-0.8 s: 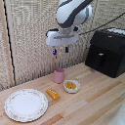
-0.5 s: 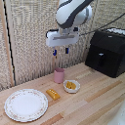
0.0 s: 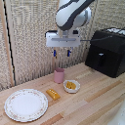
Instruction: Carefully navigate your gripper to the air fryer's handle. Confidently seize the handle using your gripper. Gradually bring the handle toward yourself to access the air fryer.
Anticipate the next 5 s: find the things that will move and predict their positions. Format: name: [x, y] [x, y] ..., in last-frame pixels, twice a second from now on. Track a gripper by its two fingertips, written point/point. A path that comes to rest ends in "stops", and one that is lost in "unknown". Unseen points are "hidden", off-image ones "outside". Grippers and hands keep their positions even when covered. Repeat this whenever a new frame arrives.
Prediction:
gripper: [68, 55]/[56, 55] [70, 55]/[58, 54] [74, 55]/[63, 54] [80, 57]/[70, 56] [88, 59]/[79, 57] [95, 56]/[86, 54] [102, 58]/[94, 55] [104, 60]/[97, 57] [104, 60]/[95, 57] [102, 61]/[97, 60] [102, 62]/[98, 61]

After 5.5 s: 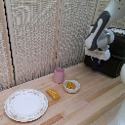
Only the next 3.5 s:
black air fryer basket: [104, 60] [103, 61] [101, 61] [100, 62] [99, 63] [97, 64] [96, 66] [95, 67]
gripper: [100, 63]/[96, 62] [98, 64]/[94, 63] [95, 64]/[91, 63] [93, 64]/[89, 63] [92, 65]/[88, 64] [89, 67]/[85, 66] [86, 70]/[82, 69] [87, 71]/[80, 69]

